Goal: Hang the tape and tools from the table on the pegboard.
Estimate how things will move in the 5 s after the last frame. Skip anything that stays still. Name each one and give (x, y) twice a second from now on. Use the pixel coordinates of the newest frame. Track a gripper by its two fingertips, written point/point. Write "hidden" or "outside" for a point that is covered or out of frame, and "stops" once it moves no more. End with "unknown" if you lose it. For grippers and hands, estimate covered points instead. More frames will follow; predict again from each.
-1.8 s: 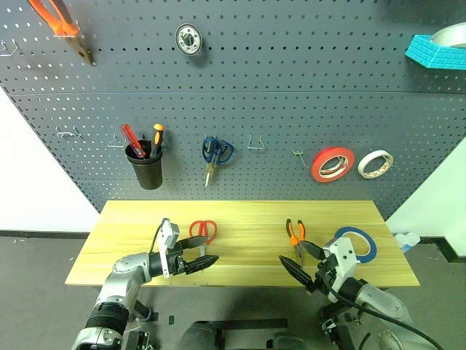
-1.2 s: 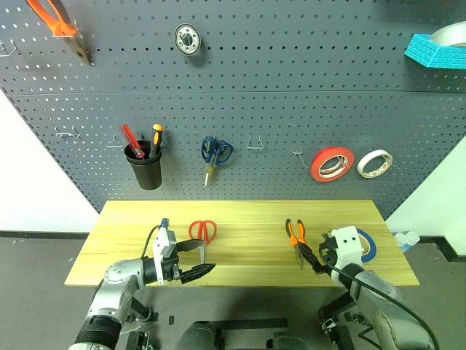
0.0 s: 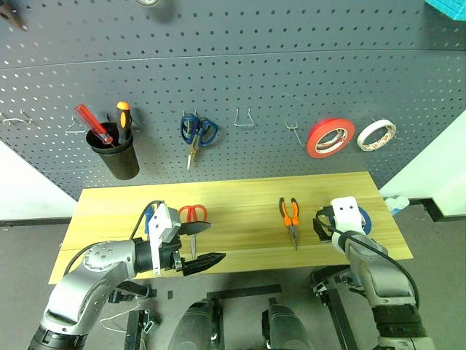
blue tape roll: (349, 222) (352, 214) (354, 211) (354, 211) (352, 210) (353, 210) (351, 209) stops
orange and black pliers: (291, 220) (292, 214) (293, 211) stops
red-handled scissors: (193, 226) (191, 220) (191, 217) (190, 217) (190, 217) (190, 217) (190, 217) (190, 217) (189, 216) stops
left gripper: (213, 225)/(226, 254) (210, 227)/(226, 257) (208, 229)/(224, 260) (206, 227)/(222, 258) (207, 226)/(223, 257) (208, 223)/(224, 253) (213, 216)/(229, 246) (213, 219)/(229, 249) (208, 230)/(225, 260) (202, 236)/(219, 268) (201, 235)/(218, 267)
right gripper: (315, 221)/(341, 217) (315, 215)/(342, 212) (321, 210)/(345, 208) (320, 211)/(344, 209) (327, 212)/(347, 209) (328, 208)/(348, 206) (328, 208)/(348, 206) (320, 203)/(345, 202) (317, 208)/(342, 204) (325, 207)/(345, 204) (323, 205)/(344, 202)

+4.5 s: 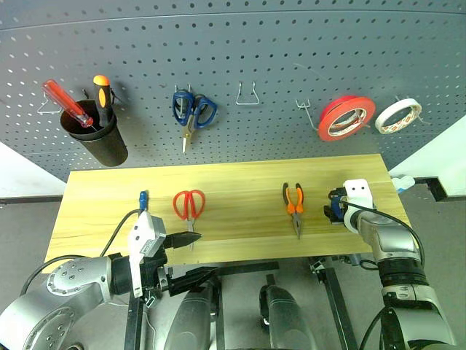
blue tape roll: (351, 206) (351, 206) (350, 206) (351, 207) (353, 208) (348, 210) (342, 211) (335, 202) (333, 178) (331, 154) (316, 153)
orange and black pliers: (294, 208) (293, 208) (293, 208) (294, 208) (294, 209) (295, 212) (295, 215) (295, 219) stops
red-handled scissors: (189, 213) (189, 213) (189, 213) (189, 213) (189, 213) (191, 215) (194, 218) (196, 221) stops
left gripper: (202, 236)/(219, 268) (201, 235)/(218, 267) (200, 235)/(218, 267) (202, 234)/(219, 266) (203, 233)/(221, 264) (207, 224)/(224, 254) (210, 215)/(227, 244) (212, 206)/(229, 234) (213, 207)/(230, 235) (213, 208)/(231, 236) (212, 211)/(230, 239)
right gripper: (325, 207)/(345, 204) (323, 205)/(344, 202) (321, 204)/(343, 200) (326, 205)/(343, 201) (334, 206)/(342, 203) (329, 212)/(338, 208) (324, 218)/(333, 213) (318, 213)/(327, 206) (313, 186)/(323, 181) (309, 160)/(319, 156) (294, 159)/(305, 155)

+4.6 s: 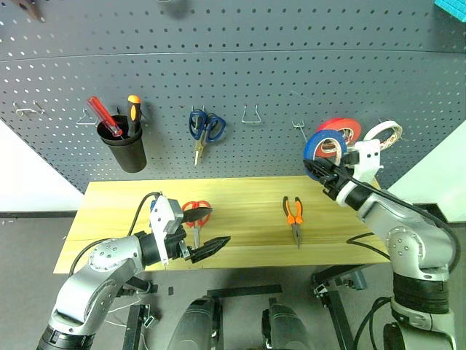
blue tape roll: (325, 155) (314, 152) (303, 149) (301, 139) (302, 141) (303, 141) (304, 141) (304, 140) (305, 137) stops
left gripper: (213, 209)/(231, 237) (212, 212)/(230, 240) (210, 214)/(229, 242) (209, 217)/(229, 244) (209, 217)/(229, 246) (201, 213)/(223, 242) (193, 207)/(218, 237) (192, 211)/(218, 240) (192, 213)/(219, 242) (193, 215)/(218, 245) (191, 219)/(216, 248)
right gripper: (303, 161)/(314, 157) (292, 158)/(303, 155) (281, 155)/(293, 152) (274, 161)/(301, 154) (275, 168)/(304, 160) (284, 193)/(310, 179) (284, 210)/(306, 193) (268, 205)/(291, 192) (272, 203)/(295, 195) (278, 202)/(301, 199) (279, 207)/(303, 204)

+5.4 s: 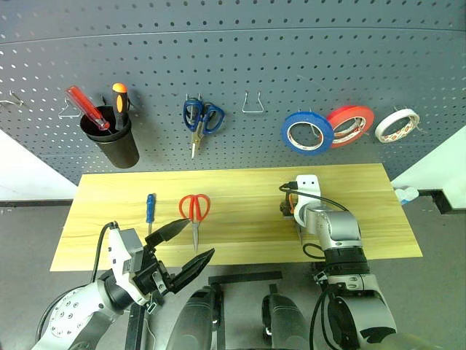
orange and black pliers: (296, 213) (296, 211) (296, 210) (298, 208) (299, 206) (296, 211) (277, 202) (285, 157) (272, 118) (260, 79) (262, 64)
left gripper: (190, 219)/(215, 249) (191, 214)/(216, 244) (190, 219)/(215, 249) (188, 217)/(213, 245) (188, 214)/(213, 242) (195, 208)/(220, 237) (195, 198)/(220, 224) (187, 188)/(216, 214) (184, 182)/(213, 207) (180, 177)/(210, 200) (153, 161)/(189, 179)
right gripper: (282, 209)/(304, 206) (287, 211)/(305, 209) (286, 211)/(304, 210) (291, 210)/(302, 209) (293, 209)/(303, 207) (288, 216)/(299, 211) (269, 208)/(282, 203) (275, 163)/(291, 157) (260, 127)/(278, 121) (245, 90)/(265, 85) (247, 74)/(269, 69)

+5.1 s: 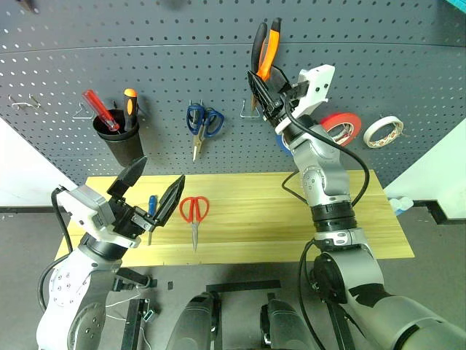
blue tape roll: (301, 137) (305, 136) (307, 134) (308, 131) (309, 130) (310, 134) (301, 145) (302, 152) stops
orange and black pliers: (264, 62) (269, 56) (264, 68) (261, 80) (260, 87) (260, 93) (256, 108) (257, 118) stops
red-handled scissors: (194, 217) (197, 216) (197, 214) (197, 212) (197, 211) (197, 213) (197, 221) (200, 226) stops
left gripper: (146, 157)/(184, 174) (147, 157)/(186, 176) (148, 157)/(187, 177) (148, 156)/(187, 176) (152, 154)/(191, 174) (163, 147)/(199, 167) (172, 138)/(206, 161) (177, 147)/(210, 166) (172, 183)/(205, 188) (165, 201)/(201, 201) (163, 212)/(201, 212)
right gripper: (248, 71)/(270, 66) (253, 63)/(276, 61) (246, 66)/(272, 61) (242, 67)/(271, 60) (241, 69)/(273, 61) (254, 79)/(285, 69) (264, 102)/(294, 87) (261, 156)/(281, 129) (258, 182)/(275, 154) (258, 195)/(273, 164) (264, 200)/(277, 163)

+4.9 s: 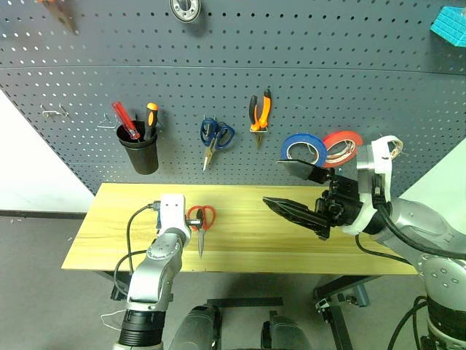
red-handled scissors: (201, 225) (201, 224) (199, 222) (199, 222) (200, 222) (200, 223) (200, 223) (199, 224) (198, 227) (199, 229) (210, 215)
left gripper: (162, 210)/(200, 209) (169, 222)/(202, 222) (182, 227)/(214, 226) (184, 227)/(211, 226) (186, 227)/(208, 227) (190, 228)/(207, 228) (193, 229)/(205, 229) (196, 231)/(202, 231) (195, 233)/(201, 233) (195, 233)/(200, 234) (205, 221)/(210, 223)
right gripper: (263, 198)/(277, 161) (267, 205)/(280, 168) (272, 208)/(286, 173) stops

